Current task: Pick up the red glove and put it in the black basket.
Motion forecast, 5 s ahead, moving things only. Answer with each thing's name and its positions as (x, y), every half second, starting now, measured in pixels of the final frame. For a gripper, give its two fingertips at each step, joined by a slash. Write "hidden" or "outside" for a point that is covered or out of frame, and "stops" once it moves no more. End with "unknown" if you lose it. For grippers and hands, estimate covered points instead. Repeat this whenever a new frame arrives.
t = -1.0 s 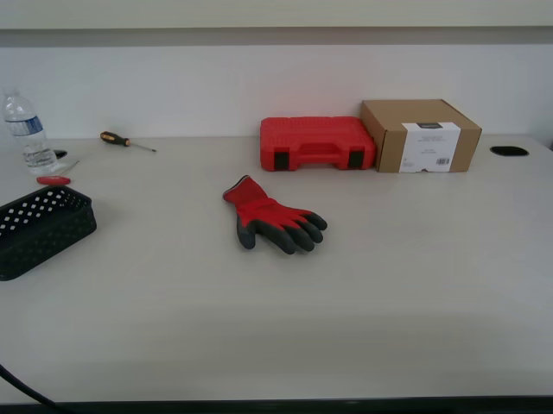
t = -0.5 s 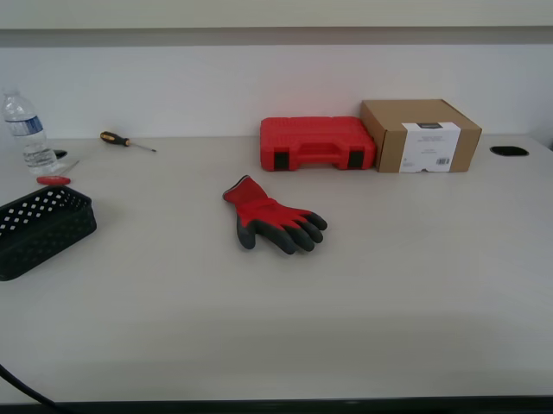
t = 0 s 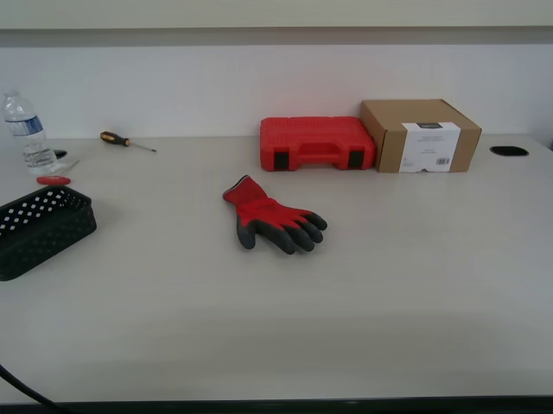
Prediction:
red and black glove: (272, 216) (272, 216) (272, 216) (272, 216) (272, 216) (269, 217) (262, 218) (265, 195) (227, 150) (167, 164) (104, 193)
robot's left gripper: outside outside (221, 120)/(221, 120) (254, 191)/(255, 191) (247, 187)/(267, 190) (269, 211)/(281, 214) (259, 232)/(272, 236) (269, 201)/(269, 201) (229, 143)/(229, 143) (103, 147)/(103, 147) (28, 167)/(28, 167)

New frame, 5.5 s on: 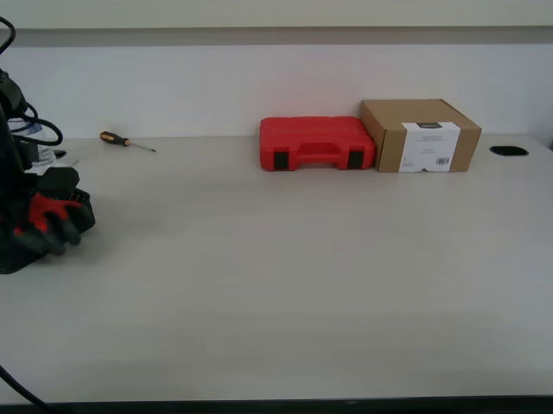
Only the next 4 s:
red and black glove: (41, 222) (37, 189) stops
black perforated basket: (37, 227) (36, 210) stops
robot's left gripper: (32, 229)/(32, 229) (44, 203)/(44, 203) (27, 182)/(45, 180) (61, 62)/(61, 62) outside outside stops

